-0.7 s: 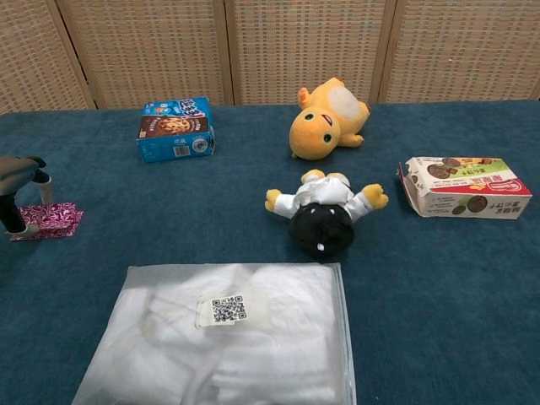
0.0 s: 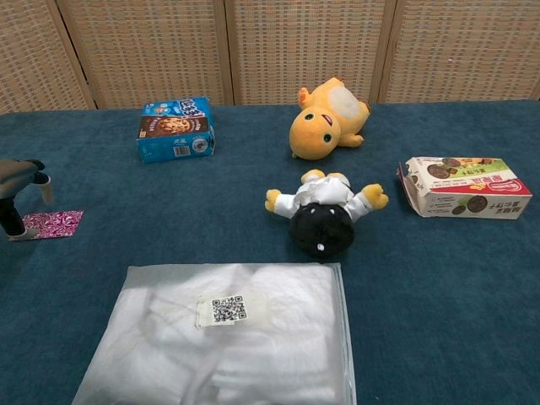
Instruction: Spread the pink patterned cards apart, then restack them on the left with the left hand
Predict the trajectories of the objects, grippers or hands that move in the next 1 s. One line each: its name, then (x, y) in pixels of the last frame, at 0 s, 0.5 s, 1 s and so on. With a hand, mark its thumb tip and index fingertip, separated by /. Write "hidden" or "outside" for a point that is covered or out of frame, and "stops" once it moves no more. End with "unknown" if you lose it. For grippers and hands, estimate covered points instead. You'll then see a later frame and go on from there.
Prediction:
left robot hand: (36, 232)/(50, 203) (40, 216)/(55, 182) (5, 203)/(29, 140)

